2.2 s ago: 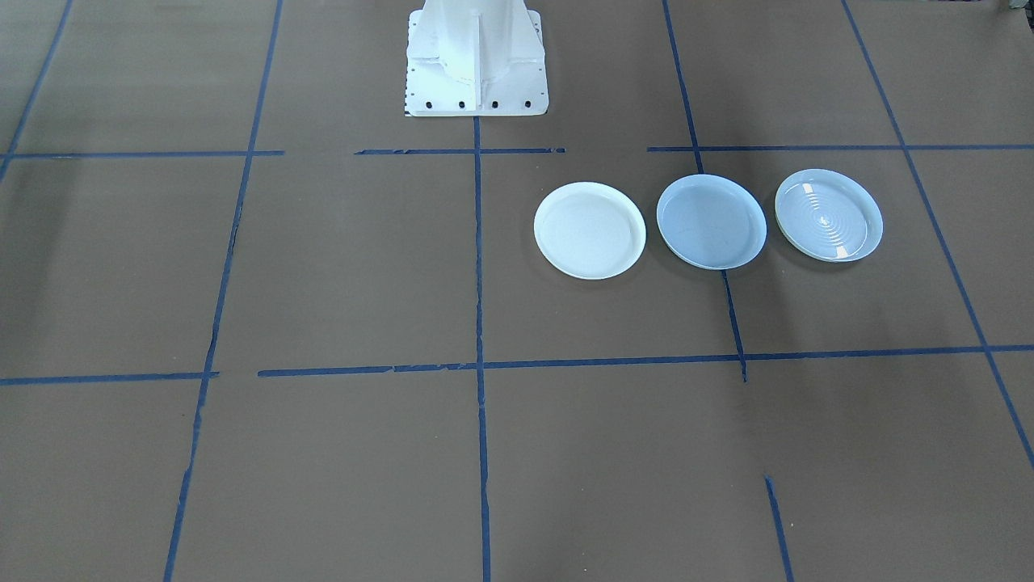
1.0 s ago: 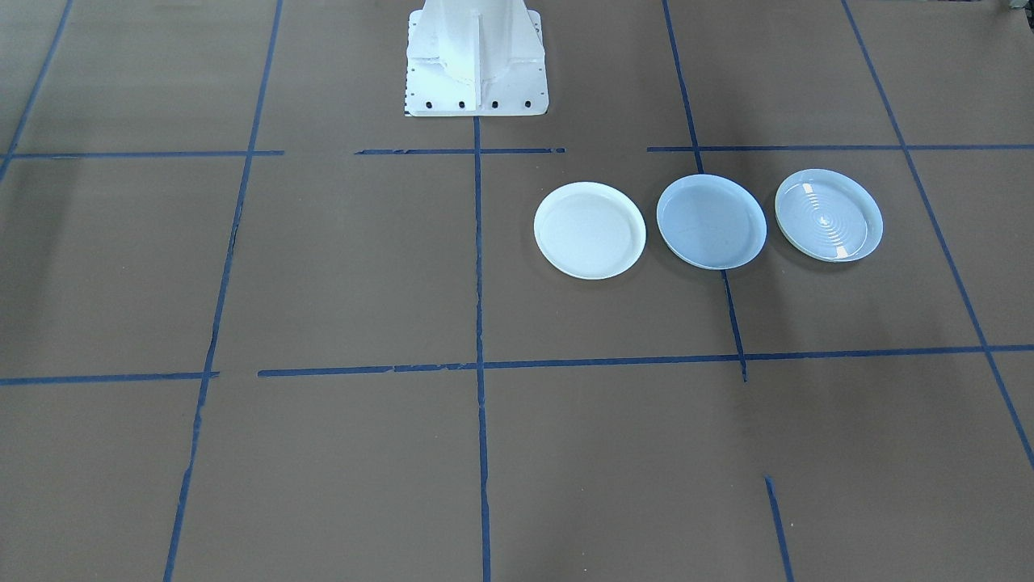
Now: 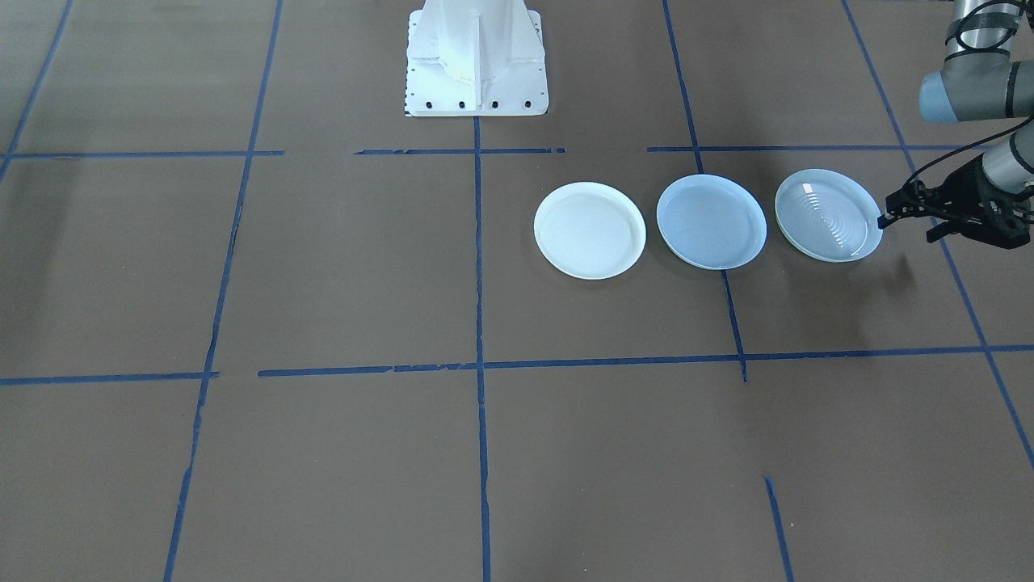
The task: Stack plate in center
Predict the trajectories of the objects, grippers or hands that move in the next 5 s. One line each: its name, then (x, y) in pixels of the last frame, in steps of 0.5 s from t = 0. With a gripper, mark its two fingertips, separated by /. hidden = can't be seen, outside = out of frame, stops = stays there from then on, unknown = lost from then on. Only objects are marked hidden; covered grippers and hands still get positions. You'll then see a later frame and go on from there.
light blue plate: (829, 215) (831, 216) (834, 217) (837, 220) (841, 224) (779, 223) (726, 222) (713, 223) stops
black gripper: (879, 223)/(927, 238) (880, 223)/(913, 233) (880, 223)/(899, 228) (882, 223)/(890, 225) (888, 222)/(895, 225) (825, 218)/(831, 220) (771, 215)/(778, 217) (754, 213)/(767, 217) (730, 209)/(756, 213) (706, 205)/(746, 209) (673, 201)/(714, 204)

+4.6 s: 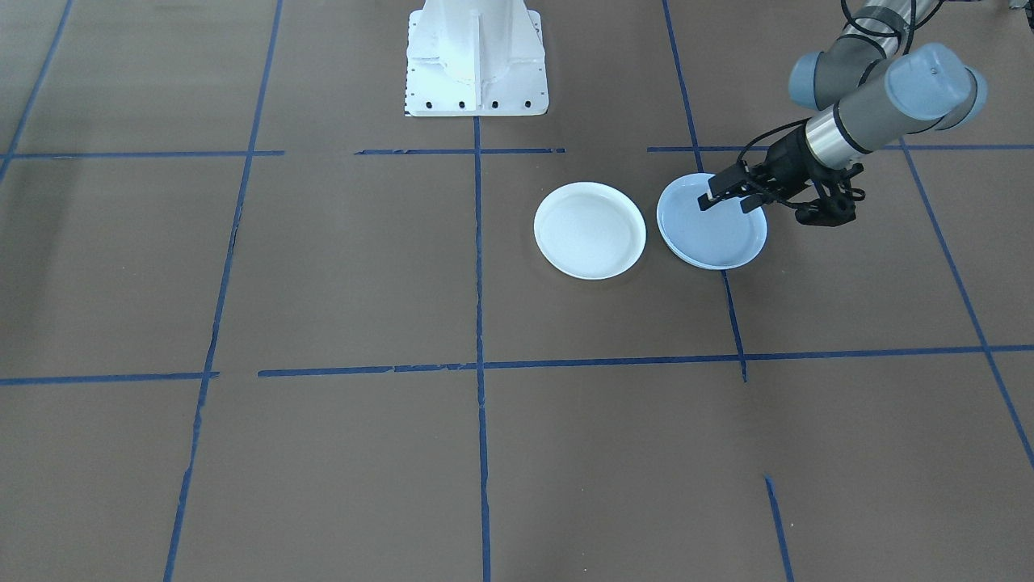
white plate: (590, 230) (590, 230) (590, 230) (587, 227) (578, 217) (578, 208) (646, 205) (701, 203) (710, 206) (719, 209) (719, 215)
black gripper: (700, 204)/(743, 209) (664, 201)/(705, 203) (628, 198)/(667, 197) (605, 194)/(638, 191) (611, 187)/(630, 187) (625, 181)/(631, 183) (695, 180)/(702, 182) (753, 180)/(760, 182) (763, 184)/(769, 185) (772, 187)/(779, 189) (776, 189)/(794, 194)

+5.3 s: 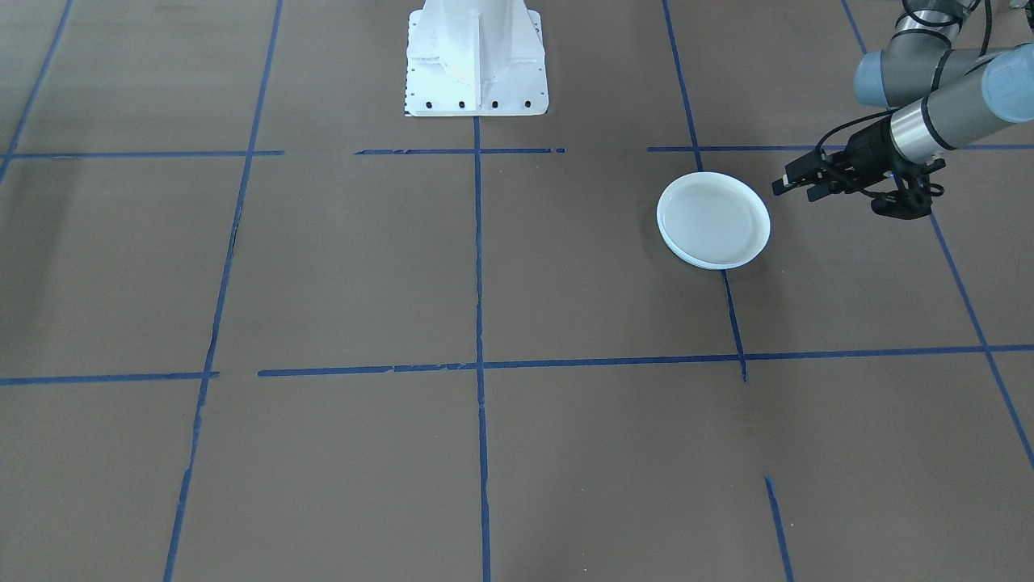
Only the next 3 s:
black gripper: (774, 189)/(808, 197) (876, 210)/(925, 218) (968, 228)/(1031, 238) outside outside outside outside

